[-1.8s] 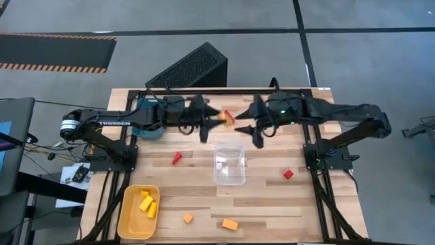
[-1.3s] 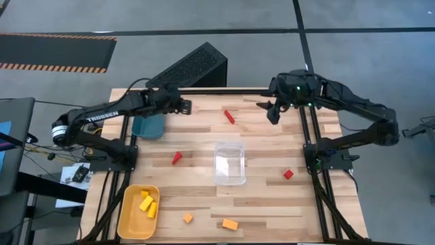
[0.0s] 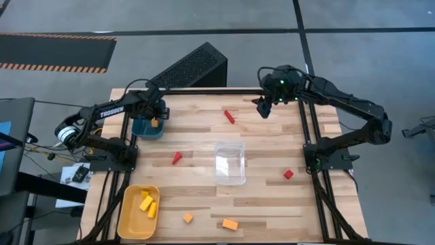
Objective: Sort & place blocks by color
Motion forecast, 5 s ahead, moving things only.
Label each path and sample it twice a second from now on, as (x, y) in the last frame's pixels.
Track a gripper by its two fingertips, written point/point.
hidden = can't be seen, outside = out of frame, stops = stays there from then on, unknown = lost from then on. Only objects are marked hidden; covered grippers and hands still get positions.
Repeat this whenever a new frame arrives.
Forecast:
orange rectangular block: (230, 224) (230, 224) (230, 224) (230, 224) (230, 224) (230, 224) (230, 224) hidden hidden (224, 208) (217, 198)
robot's left gripper: (153, 116)/(158, 116) (155, 114)/(162, 114) (169, 96)/(176, 97) (195, 113)/(200, 118) (203, 134)/(204, 142) (193, 165)/(193, 175) (190, 177)/(189, 187) (187, 180)/(188, 189) (194, 191)/(193, 201) (207, 190)/(205, 198) (205, 178)/(201, 189)
robot's right gripper: (251, 101)/(256, 94) (253, 108)/(258, 100) (260, 112)/(265, 104) (262, 141)/(266, 135) (249, 172)/(253, 166) (243, 226)/(246, 218) (231, 231)/(236, 216) (229, 233)/(233, 218) (234, 229)/(236, 223) (224, 214)/(225, 207) (220, 205)/(218, 201)

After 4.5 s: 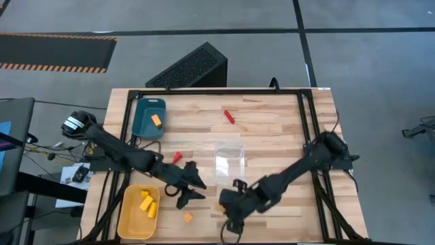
orange rectangular block: (224, 208) (217, 198) (211, 184) (211, 182) (208, 176) (202, 162) (197, 147) (177, 124) hidden hidden hidden
robot's left gripper: (207, 190)/(205, 198) (205, 178)/(201, 189) (208, 170)/(204, 185) (209, 171)/(204, 188) (215, 174)/(209, 190) (212, 182)/(209, 189) (205, 156)/(205, 162) (173, 120)/(176, 124) (154, 109)/(158, 110) (142, 118)/(147, 118) (141, 123)/(147, 123)
robot's right gripper: (224, 214)/(225, 207) (220, 205)/(218, 201) (216, 190)/(214, 187) (215, 190)/(213, 187) (213, 188)/(212, 186) (213, 189)/(212, 186) (207, 168)/(207, 163) (206, 129)/(208, 126) (212, 112)/(212, 110) (213, 113)/(212, 110) (224, 118)/(224, 113)

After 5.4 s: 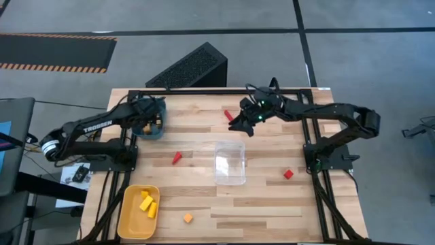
orange cube: (188, 218) (188, 218) (188, 218) hidden hidden hidden hidden hidden hidden hidden (226, 149)
robot's left gripper: (142, 121)/(152, 120) (180, 97)/(187, 101) (186, 139)/(185, 150) (172, 162)/(169, 174) (168, 173)/(165, 184) (168, 176)/(165, 188) (168, 176)/(166, 188) (169, 175)/(166, 187) (169, 173)/(167, 185) (180, 154)/(180, 166) (183, 124)/(187, 131)
robot's right gripper: (228, 129)/(228, 124) (224, 138)/(224, 133) (208, 176)/(209, 171) (189, 212)/(193, 200) (188, 230)/(187, 216) (191, 233)/(187, 219) (190, 230)/(186, 217) (192, 227)/(189, 217) (196, 215)/(196, 208) (203, 195)/(202, 188) (219, 173)/(217, 167)

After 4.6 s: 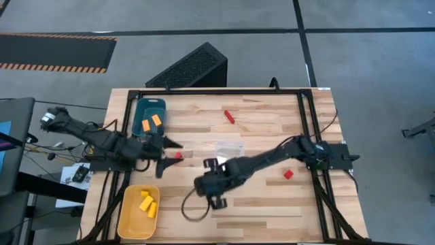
orange cube: hidden (226, 149) (237, 134) (238, 122) (241, 120) (240, 116) (236, 109) (235, 107) (234, 105) (233, 106) hidden
robot's left gripper: (183, 148)/(184, 159) (181, 120)/(187, 126) (201, 108)/(205, 110) (227, 113)/(230, 114) (237, 116)/(240, 116) (241, 114)/(243, 115) (237, 103)/(238, 103) (232, 105)/(234, 105) (233, 104)/(236, 104) (234, 107)/(236, 108) (214, 102)/(217, 103)
robot's right gripper: (208, 188)/(206, 181) (224, 163)/(221, 157) (240, 135)/(239, 129) (240, 126)/(238, 120) (242, 125)/(241, 118) (242, 121)/(240, 114) (235, 117)/(235, 111) (235, 113)/(235, 106) (234, 109)/(234, 102) (232, 110)/(233, 103) (234, 102)/(237, 93)

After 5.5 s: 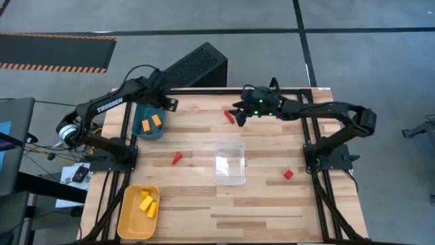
red cone block: (177, 158) (177, 158) (177, 158) (177, 158) (177, 158) (177, 158) (177, 158) (175, 157) (174, 157) (179, 146) (188, 129)
robot's left gripper: (166, 105)/(171, 106) (150, 110)/(155, 111) (157, 105)/(165, 106) (165, 73)/(171, 78) (159, 80)/(166, 85) (165, 88)/(171, 93) (166, 87)/(174, 92) stops
robot's right gripper: (228, 111)/(232, 105) (226, 114)/(232, 110) (221, 105)/(227, 100) (185, 111)/(188, 103) (171, 143)/(170, 133) (175, 166)/(171, 156) (179, 160)/(175, 150) (179, 160)/(175, 152) (179, 160)/(175, 150) (178, 163)/(175, 154) (183, 143)/(183, 138)

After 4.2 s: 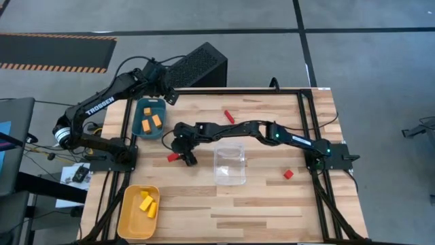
red cone block: (174, 157) (183, 140) (191, 122) (212, 114) (229, 117) (232, 120) (229, 122) (227, 133) (226, 149) (221, 152) (219, 154)
robot's left gripper: (166, 86)/(173, 91) (165, 85)/(172, 91) (175, 83)/(180, 87) (189, 91)/(192, 94) (218, 106)/(220, 108) (228, 121)/(230, 123) (230, 124)/(230, 124) (226, 134)/(226, 134) (226, 148)/(227, 149) (221, 148)/(222, 153) (221, 136)/(223, 144)
robot's right gripper: (176, 160)/(172, 151) (179, 161)/(177, 154) (191, 127)/(192, 122) (215, 118)/(216, 113) (232, 121)/(234, 115) (230, 127)/(232, 121) (229, 127)/(231, 120) (241, 125)/(246, 114) (253, 115)/(260, 107) (254, 120)/(261, 113) (247, 130)/(254, 125)

